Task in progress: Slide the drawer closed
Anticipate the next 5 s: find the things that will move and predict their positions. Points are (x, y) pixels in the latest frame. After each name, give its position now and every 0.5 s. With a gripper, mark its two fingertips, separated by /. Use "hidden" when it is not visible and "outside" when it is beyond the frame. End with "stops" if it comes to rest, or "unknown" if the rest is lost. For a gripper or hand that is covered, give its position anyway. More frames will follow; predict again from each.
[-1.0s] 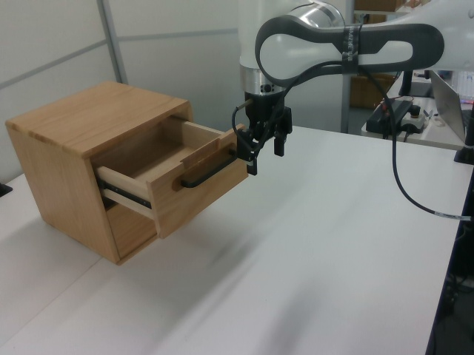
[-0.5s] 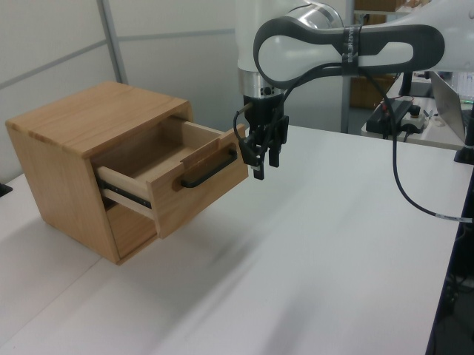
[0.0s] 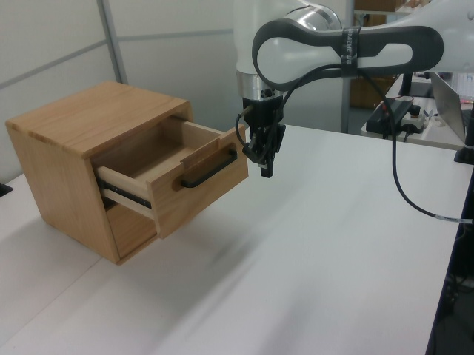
wooden drawer with black handle: (172, 168) (172, 168) (172, 168) (161, 163) (147, 157) (130, 149) (125, 148) stops
gripper: (266, 176)/(265, 177) (256, 192)/(256, 192) (230, 199)/(230, 200) (211, 193)/(211, 193) (190, 187)/(190, 187) (171, 157)/(171, 157) (162, 145)/(162, 145) (165, 148)/(165, 148) (210, 160)/(209, 160) (259, 145)/(258, 145) (268, 152)/(266, 153)

